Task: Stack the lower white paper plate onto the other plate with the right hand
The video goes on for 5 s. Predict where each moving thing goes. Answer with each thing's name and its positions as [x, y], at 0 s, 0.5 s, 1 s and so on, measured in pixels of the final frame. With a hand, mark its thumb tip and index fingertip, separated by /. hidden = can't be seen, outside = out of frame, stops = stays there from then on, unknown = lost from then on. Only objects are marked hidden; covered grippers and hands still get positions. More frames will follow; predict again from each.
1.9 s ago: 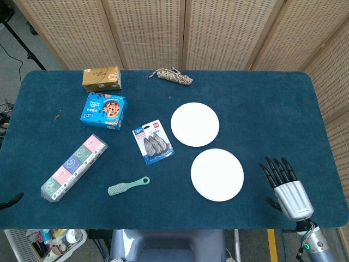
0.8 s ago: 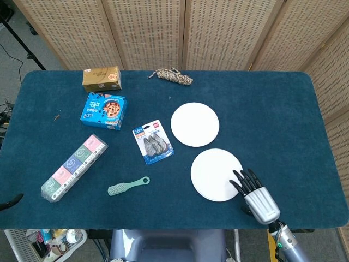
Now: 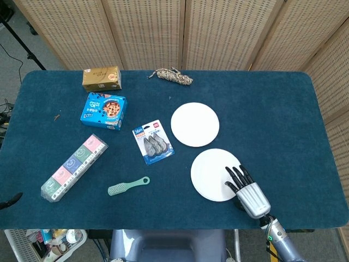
white paper plate: [217, 175] [217, 175] [217, 175] [217, 174] [216, 174] [216, 174] [216, 173] [215, 172] [215, 168] [211, 159] [198, 140]
right robot hand: [234, 200]/[225, 183] [231, 199]/[224, 183] [229, 198]/[224, 186] [228, 197]/[224, 188] [227, 196]/[225, 190] [227, 196]/[225, 190] [227, 195]/[225, 189] [227, 192]/[226, 186] [228, 188]/[227, 182] [224, 179]/[223, 173] [209, 158]/[208, 152]

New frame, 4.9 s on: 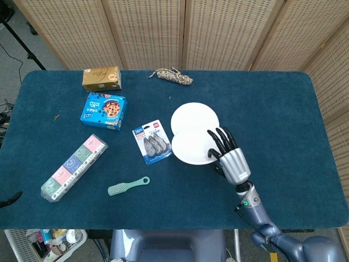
white paper plate: [199, 145] [196, 122] [197, 119] [198, 117] [200, 120] [199, 127] [199, 127] [197, 123] stops
right robot hand: [210, 163]/[209, 157] [203, 141]/[203, 135] [203, 136]/[203, 131] [204, 134]/[201, 126] [207, 139]/[199, 125] [206, 150]/[198, 127] [209, 147]/[201, 119] [208, 141]/[199, 112] [205, 146]/[194, 120] [204, 151]/[191, 130] [203, 155]/[190, 138]
left robot hand: [22, 192]/[0, 169] [17, 189]/[0, 165] [15, 187]/[0, 164] stops

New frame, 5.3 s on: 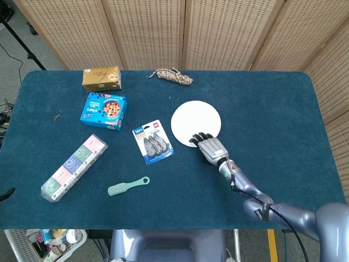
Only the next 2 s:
right robot hand: [202, 158]/[190, 141] [201, 159]/[189, 142] [199, 160]/[187, 143] [218, 158]/[206, 130] [261, 176]/[262, 139]
left robot hand: [15, 188]/[0, 165] [15, 188]/[0, 165] [15, 188]/[0, 165] [17, 189]/[0, 166] [21, 192]/[0, 169]

